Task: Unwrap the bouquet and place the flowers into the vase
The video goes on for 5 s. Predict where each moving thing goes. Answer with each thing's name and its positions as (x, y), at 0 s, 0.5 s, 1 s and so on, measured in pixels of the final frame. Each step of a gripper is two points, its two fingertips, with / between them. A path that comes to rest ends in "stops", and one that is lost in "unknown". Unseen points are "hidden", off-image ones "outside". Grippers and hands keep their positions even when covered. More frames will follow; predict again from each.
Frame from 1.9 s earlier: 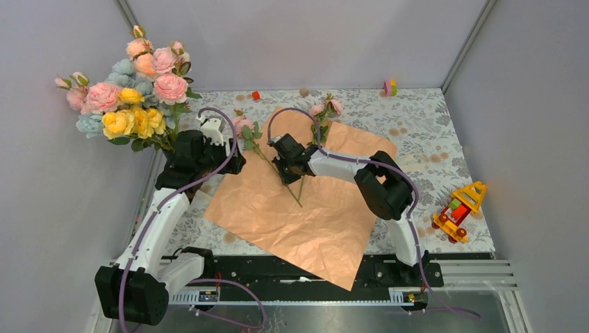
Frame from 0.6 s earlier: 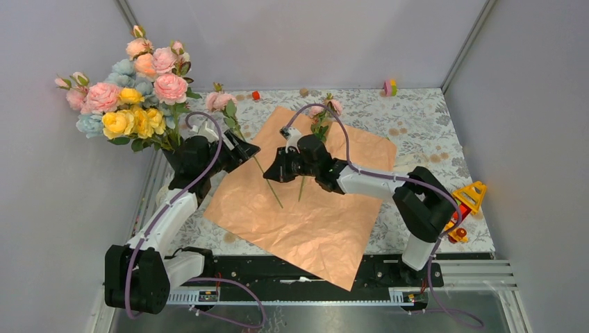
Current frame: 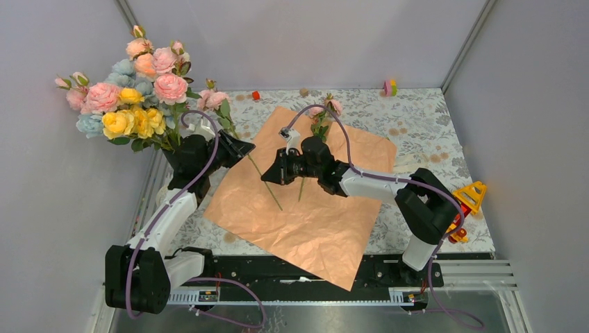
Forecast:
pink rose stem: (235, 137) (237, 134) (238, 130) (238, 116) (212, 81) (157, 61) (139, 60) (136, 64) (135, 68) (137, 74) (138, 78)
robot's left gripper: (250, 148)/(254, 145) (252, 147)/(253, 147) (252, 148)/(253, 148) (249, 148)/(250, 148) (227, 122)/(228, 123) (176, 92)/(178, 93) (156, 84)/(158, 85) (154, 89)/(157, 89) (157, 94)/(159, 94) (162, 104)/(164, 104) (161, 105)/(163, 105)
robot's right gripper: (262, 178)/(262, 178) (262, 178)/(262, 178) (259, 180)/(267, 175) (274, 165)/(287, 158) (297, 155)/(313, 151) (311, 153)/(330, 147) (322, 155)/(342, 149) stops

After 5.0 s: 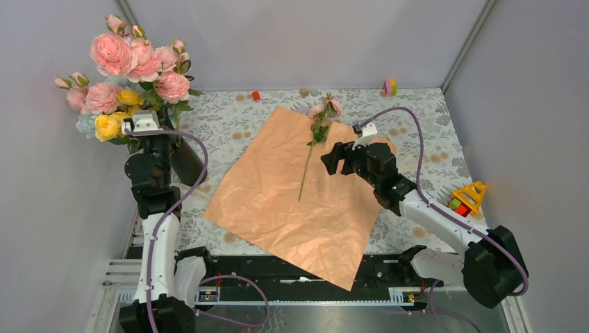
pink rose stem: (138, 78) (136, 77) (135, 76) (137, 78) (141, 84) (145, 91) (149, 102) (151, 111) stops
robot's left gripper: (162, 106)/(163, 105) (159, 103)/(161, 103) (156, 101)/(158, 101) (157, 102)/(159, 102) (161, 112)/(163, 112) (167, 123)/(169, 123) (168, 128)/(171, 127) (166, 134)/(177, 132) (164, 140)/(189, 133) (193, 151)/(217, 146) (203, 162)/(228, 159)
robot's right gripper: (322, 156)/(342, 151) (323, 157)/(342, 152) (323, 157)/(343, 152) (323, 157)/(342, 152) (322, 159)/(340, 154) (321, 162)/(340, 157) (322, 164)/(340, 159) (323, 164)/(341, 159) (326, 165)/(345, 162) (329, 163)/(348, 162) (306, 162)/(322, 160)

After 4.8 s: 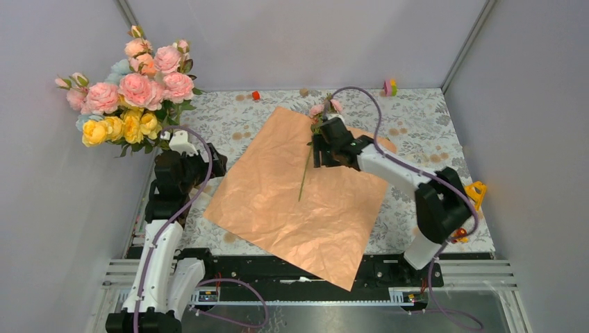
pink rose stem: (318, 140) (315, 139) (312, 139) (309, 138) (312, 115) (297, 98) (259, 96) (253, 104) (244, 95) (200, 82) (152, 73)
robot's left gripper: (201, 160)/(225, 157) (206, 163)/(231, 162) (208, 163)/(233, 163) (207, 164)/(233, 164) (218, 162)/(241, 163) (254, 136)/(267, 140) (263, 118)/(269, 124) (265, 121)/(266, 121) (260, 119)/(261, 120) (209, 108)/(211, 110) (160, 90)/(162, 91)
robot's right gripper: (316, 162)/(333, 161) (301, 160)/(315, 157) (305, 165)/(315, 163) (312, 163)/(312, 163) (318, 160)/(318, 160) (299, 140)/(299, 140) (275, 161)/(275, 161) (276, 166)/(276, 166) (275, 170)/(286, 153) (301, 155)/(320, 143) (322, 151)/(343, 143)

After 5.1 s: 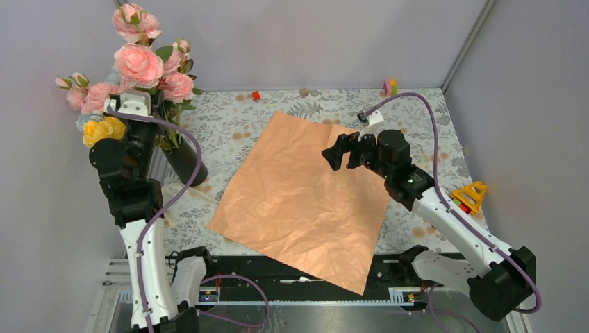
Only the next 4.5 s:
pink rose stem: (147, 72) (150, 81) (153, 90) (155, 99) (156, 108) (157, 114) (163, 120) stops
robot's left gripper: (158, 89)/(160, 89) (154, 89)/(156, 89) (162, 106)/(164, 106) (166, 117)/(168, 117) (168, 123)/(170, 123) (170, 127)/(172, 127) (169, 134)/(183, 133) (168, 139)/(197, 136) (185, 159)/(210, 155) (182, 171)/(210, 165)
robot's right gripper: (323, 151)/(343, 144) (324, 152)/(345, 145) (325, 153)/(345, 146) (326, 155)/(346, 147) (326, 157)/(346, 149) (326, 156)/(345, 148) (326, 156)/(346, 148) (328, 156)/(348, 148) (345, 154)/(367, 153) (383, 152)/(409, 156)

